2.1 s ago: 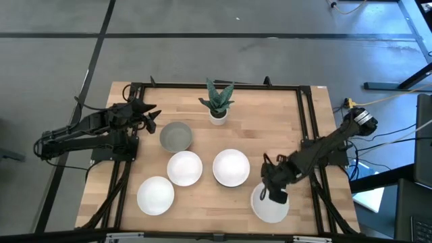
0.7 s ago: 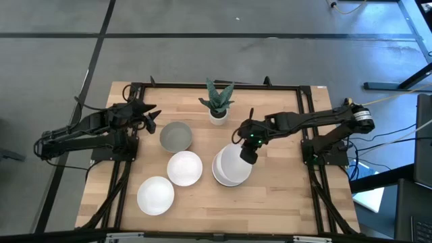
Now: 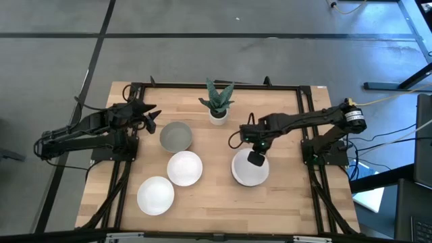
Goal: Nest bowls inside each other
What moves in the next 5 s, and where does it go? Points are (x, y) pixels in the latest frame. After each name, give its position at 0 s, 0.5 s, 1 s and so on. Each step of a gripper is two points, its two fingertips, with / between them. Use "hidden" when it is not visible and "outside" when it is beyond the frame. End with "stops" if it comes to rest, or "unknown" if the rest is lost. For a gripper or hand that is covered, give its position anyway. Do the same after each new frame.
robot's left gripper: (156, 106)/(161, 111) (156, 106)/(161, 111) (156, 106)/(161, 111) (156, 106)/(161, 111) (156, 106)/(160, 111) (166, 112)/(169, 117) (181, 123)/(182, 129) (190, 143)/(190, 150) (194, 151)/(193, 158) (194, 152)/(193, 158) (194, 155)/(194, 155)
robot's right gripper: (257, 152)/(257, 152) (250, 153)/(250, 151) (233, 151)/(233, 148) (218, 133)/(218, 129) (234, 126)/(235, 122) (253, 124)/(253, 121) stops

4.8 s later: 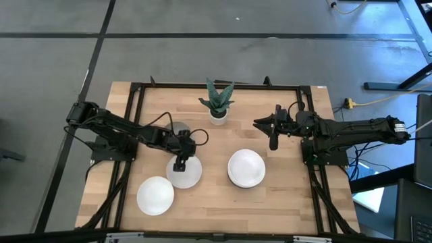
white bowl: (246, 168) (246, 168) (246, 168) (246, 168) (246, 168) (246, 168) (246, 168) (246, 168) (243, 169) (235, 170) (233, 169)
white bowl: (246, 169) (246, 169) (246, 169) (246, 169) (246, 169) (246, 169) (246, 169) (246, 169) (243, 170) (235, 170) (233, 170)
white bowl: (184, 171) (193, 169) (201, 167) (204, 164) (209, 159) (219, 153) (235, 159) (243, 164) (242, 167) (236, 169) (234, 169)
robot's left gripper: (194, 154)/(193, 156) (194, 155)/(194, 155) (202, 149)/(202, 149) (203, 148)/(203, 148) (207, 139)/(207, 139) (218, 131)/(218, 131) (236, 138)/(236, 138) (247, 143)/(247, 143) (244, 148)/(244, 148) (236, 150)/(236, 150) (239, 148)/(239, 148)

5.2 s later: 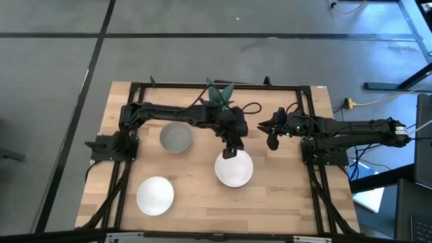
robot's left gripper: (243, 147)/(243, 149) (242, 143)/(242, 145) (205, 134)/(205, 137) (178, 160)/(178, 163) (167, 176)/(166, 179) stops

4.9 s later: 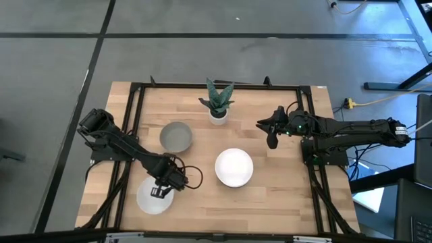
white bowl: (234, 169) (234, 169) (234, 169) (234, 169) (234, 169) (234, 169) (227, 167) (221, 165) stops
white bowl: (234, 169) (234, 169) (234, 169) (234, 169) (234, 169) (234, 169) (227, 167) (221, 165) (218, 166) stops
white bowl: (234, 167) (234, 167) (234, 167) (234, 167) (234, 167) (234, 167) (227, 165) (221, 163) stops
white bowl: (155, 195) (162, 197) (173, 187) (197, 171) (219, 156) (229, 159) (224, 159) (219, 160) (218, 162) stops
robot's left gripper: (167, 177)/(166, 180) (166, 178)/(166, 179) (173, 170)/(173, 170) (198, 152)/(198, 153) (215, 141)/(215, 141) (225, 142)/(225, 142) (222, 145)/(222, 145) (213, 144)/(213, 144) (217, 143)/(217, 146) (223, 139)/(223, 145) (214, 126)/(213, 133)

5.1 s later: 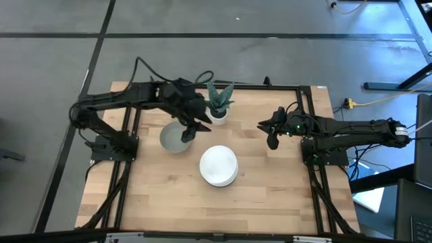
grey bowl: (176, 137) (176, 137) (176, 137) (176, 137) (176, 137) (176, 137) (176, 138) (177, 139) (179, 139) (192, 136) (204, 142)
robot's left gripper: (211, 123)/(211, 130) (179, 113)/(181, 119) (177, 113)/(180, 119) (174, 119)/(178, 124) (168, 117)/(172, 122) (165, 123)/(169, 127) (167, 127)/(170, 130) (168, 127)/(168, 128) (171, 127)/(171, 127) (181, 118)/(181, 118) (198, 125)/(198, 125)

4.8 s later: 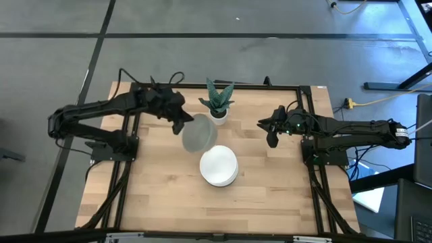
grey bowl: (200, 134) (213, 155) (216, 162) (209, 161) (209, 162) (211, 166) (212, 169) stops
robot's left gripper: (193, 119)/(193, 119) (209, 137)/(209, 137) (212, 146)/(212, 146) (204, 147)/(204, 147) (206, 147)/(206, 148) (210, 149)/(210, 151) (219, 144)/(219, 149) (207, 106)/(208, 113) (182, 93)/(185, 99) (163, 90)/(167, 95) (160, 90)/(165, 94)
robot's right gripper: (257, 125)/(258, 122) (257, 125)/(258, 122) (257, 125)/(258, 122) (257, 125)/(258, 122) (257, 125)/(258, 122) (257, 125)/(258, 122) (257, 125)/(258, 122) (258, 123)/(259, 121) (265, 100)/(267, 97) (268, 94)/(270, 91) (270, 94)/(272, 91)

